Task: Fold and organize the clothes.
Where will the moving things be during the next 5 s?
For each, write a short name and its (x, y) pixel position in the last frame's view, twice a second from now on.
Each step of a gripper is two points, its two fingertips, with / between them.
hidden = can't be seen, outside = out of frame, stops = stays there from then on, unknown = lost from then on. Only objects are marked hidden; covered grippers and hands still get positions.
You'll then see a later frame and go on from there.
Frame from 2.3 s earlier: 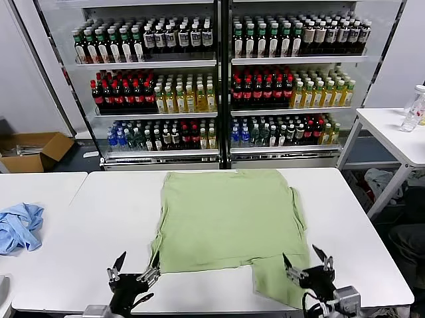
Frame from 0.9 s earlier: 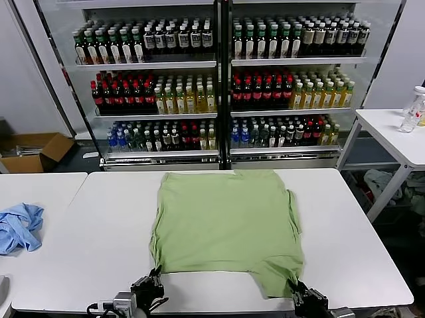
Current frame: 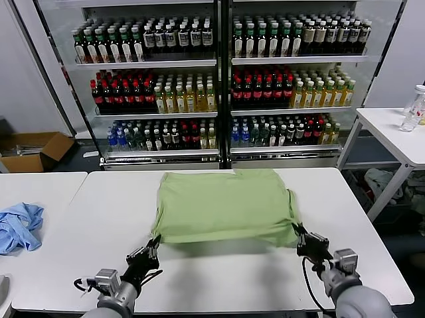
light green shirt: (226, 208) (226, 206) (226, 205) (226, 205) (226, 205) (228, 208) (231, 217) (228, 239) (226, 245) stops
robot's left gripper: (160, 234)/(161, 234) (167, 220)/(169, 221) (169, 213)/(171, 213) (154, 215)/(170, 214) (156, 224)/(171, 224) (165, 227)/(167, 227) (160, 238)/(161, 238) (143, 265)/(145, 265) (128, 255)/(146, 254) (137, 222)/(162, 222) (143, 204)/(166, 204)
robot's right gripper: (291, 217)/(289, 217) (286, 209)/(285, 209) (283, 208)/(276, 210) (304, 216)/(282, 221) (300, 233)/(283, 236) (296, 238)/(292, 239) (301, 255)/(299, 256) (313, 264)/(304, 268) (317, 227)/(292, 235) (292, 195)/(269, 199) (272, 185)/(252, 189)

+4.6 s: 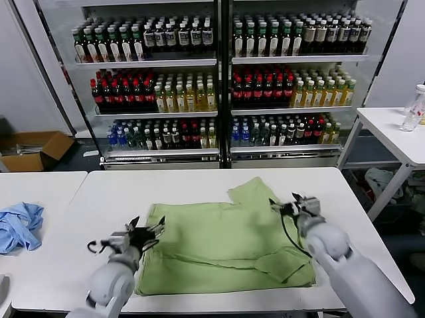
light green shirt: (226, 245) (226, 245) (226, 244) (226, 243) (227, 239) (229, 246) (229, 252) (228, 256) (229, 256) (227, 257) (179, 254)
robot's left gripper: (140, 216)/(165, 216) (143, 204)/(166, 204) (151, 210)/(165, 210) (159, 212)/(161, 212) (157, 200)/(159, 200) (158, 212)/(160, 212) (156, 230)/(158, 230) (150, 234)/(160, 234) (148, 246)/(168, 247) (158, 252)/(162, 252) (102, 243)/(104, 243)
robot's right gripper: (287, 189)/(264, 194) (271, 186)/(251, 190) (267, 189)/(254, 191) (258, 187)/(257, 187) (264, 172)/(262, 172) (285, 192)/(283, 192) (296, 223)/(294, 224) (305, 231)/(292, 233) (313, 231)/(286, 235) (315, 225)/(289, 230) (316, 221)/(289, 225)

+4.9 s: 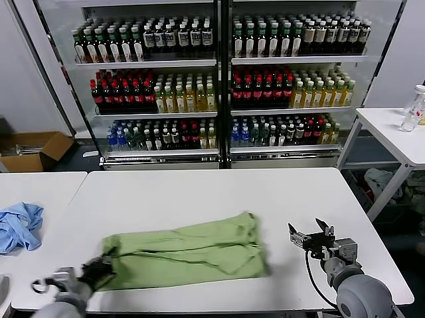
light green shirt: (185, 256) (155, 248) (175, 248) (190, 247) (189, 248) (189, 248) (189, 248) (189, 247) (140, 236) (110, 228) (152, 229)
robot's left gripper: (118, 248)/(120, 248) (94, 220)/(96, 220) (162, 214)/(163, 213) (205, 220)/(208, 218) (180, 219)/(195, 213) (143, 239)/(165, 234) (153, 244)/(168, 240) (159, 234)/(161, 233) (102, 219)/(103, 218) (98, 199)/(100, 198) (179, 207)/(180, 207)
robot's right gripper: (316, 221)/(289, 226) (314, 220)/(287, 225) (314, 217)/(288, 222) (313, 214)/(287, 219) (311, 213)/(285, 218) (312, 213)/(286, 219) (313, 213)/(287, 218) (316, 211)/(289, 216) (317, 209)/(290, 213) (313, 206)/(286, 210) (314, 201)/(287, 205)

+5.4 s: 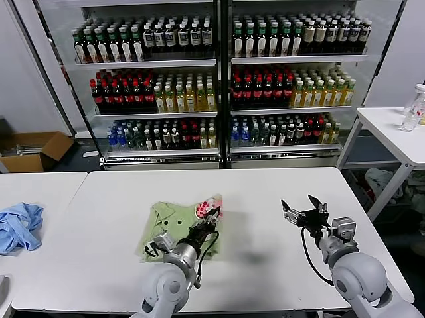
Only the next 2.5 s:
light green shirt: (182, 231) (186, 232) (189, 232) (208, 226) (226, 221) (237, 217)
robot's left gripper: (214, 209)/(218, 207) (178, 204)/(195, 201) (118, 216)/(143, 211) (109, 217)/(136, 213) (110, 219)/(137, 215) (111, 221)/(140, 217)
robot's right gripper: (309, 198)/(283, 202) (277, 202)/(252, 206) (234, 223)/(216, 227) (236, 224)/(231, 225) (274, 198)/(266, 200) (303, 187)/(279, 192)

